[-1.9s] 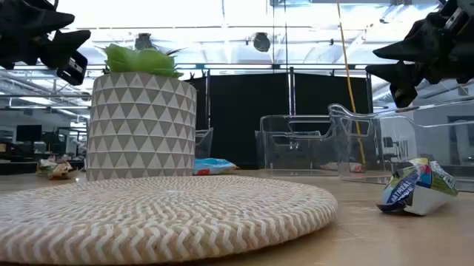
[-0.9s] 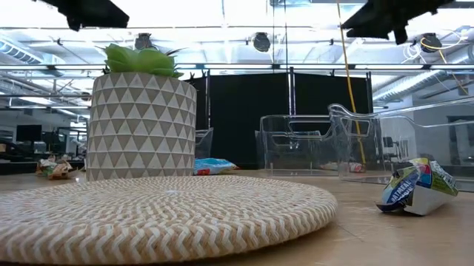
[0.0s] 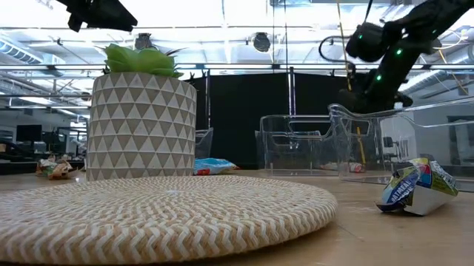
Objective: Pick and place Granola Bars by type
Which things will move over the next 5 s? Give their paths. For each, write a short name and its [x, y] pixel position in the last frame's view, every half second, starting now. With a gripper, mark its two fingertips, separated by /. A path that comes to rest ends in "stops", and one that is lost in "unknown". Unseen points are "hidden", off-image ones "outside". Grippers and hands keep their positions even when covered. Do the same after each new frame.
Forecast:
light blue and red granola bar: [343, 167] [343, 167] [344, 167] [357, 151] [387, 130] [417, 108] [444, 102] [462, 162] [465, 174] stops
robot's left gripper: [136, 29]/[140, 24] [137, 29]/[141, 23] [139, 25]/[143, 18] [143, 13]/[147, 6] [144, 14]/[146, 2] [114, 36]/[108, 22] outside outside outside outside outside
robot's right gripper: [356, 132]/[368, 131] [351, 156]/[363, 155] [350, 174]/[362, 172] [366, 162]/[367, 162] [398, 59]/[398, 59] [449, 43]/[449, 43] outside outside outside outside outside

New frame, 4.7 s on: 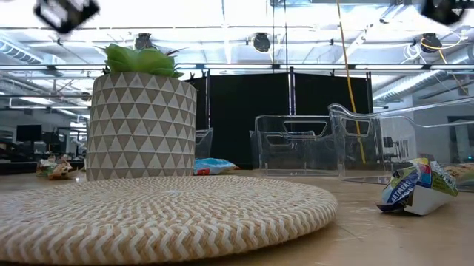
light blue and red granola bar: hidden hidden [279, 1] hidden hidden hidden hidden [381, 37] [455, 113] [453, 166] [443, 167]
robot's left gripper: outside outside outside outside outside outside outside [235, 101]/[250, 92] [212, 136]/[224, 136] [209, 145]/[223, 145] [208, 161]/[222, 161]
robot's right gripper: outside outside outside outside outside outside outside [385, 31]/[385, 32] outside outside outside

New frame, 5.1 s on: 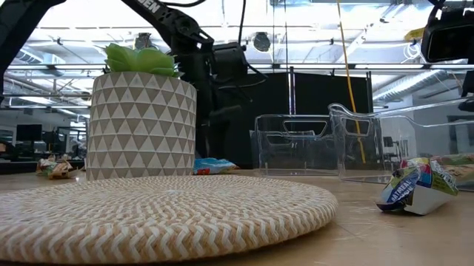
light blue and red granola bar: [213, 166] [214, 166] [216, 166] [216, 166] [216, 166] [216, 161] [238, 68] [278, 1] [307, 5] [316, 3] [367, 21]
robot's left gripper: [207, 162]/[221, 163] [217, 161]/[221, 161] [221, 156]/[225, 155] [220, 151]/[231, 152] [210, 163]/[220, 166] [213, 169]/[214, 170] [234, 61]/[235, 60] outside outside [324, 2]/outside [286, 5]/outside
robot's right gripper: outside outside outside outside outside outside outside outside/[335, 1] outside/[321, 14] outside/[318, 7] outside

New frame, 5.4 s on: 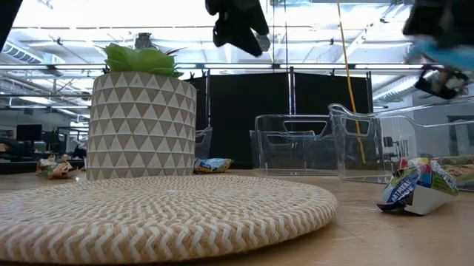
light blue and red granola bar: [447, 54] [463, 103] [411, 170] stops
oatmeal raisin granola bar: [418, 187] [418, 187] [418, 187] [418, 187] [420, 185] [379, 102] [327, 16] [272, 3] [259, 1] hidden hidden
robot's left gripper: [259, 54]/[264, 33] [291, 79]/[313, 48] [298, 49]/[328, 3] outside outside outside outside outside outside outside outside
robot's right gripper: [437, 58]/[436, 61] outside outside/[442, 27] outside [455, 152]/[396, 166] [414, 188]/[400, 190] outside outside outside outside outside

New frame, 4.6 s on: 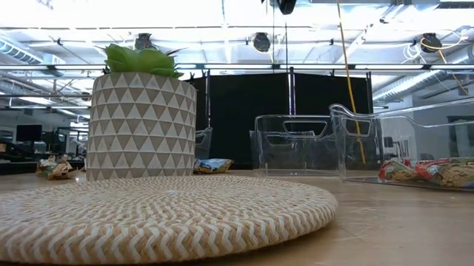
oatmeal raisin granola bar: hidden hidden hidden [260, 59] [274, 123] [280, 165] stops
robot's left gripper: outside outside outside [270, 43]/[271, 42] [286, 89]/[288, 87] [278, 73]/[286, 58] outside outside outside outside outside

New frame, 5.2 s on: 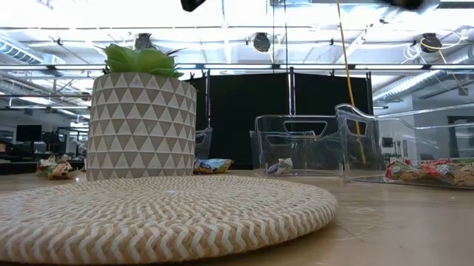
oatmeal raisin granola bar: hidden hidden hidden hidden hidden [281, 94] [286, 130] [289, 149] [292, 165] stops
clear plastic bin: [295, 146] [295, 146] [295, 146] [295, 146] [295, 146] [297, 146] [302, 145] stops
robot's left gripper: outside outside outside outside [276, 30]/[277, 28] [298, 112]/[299, 111] [305, 125]/[310, 115] [295, 73]/[301, 53] [231, 110]/[242, 101] [226, 127]/[237, 124] [215, 152]/[225, 153]

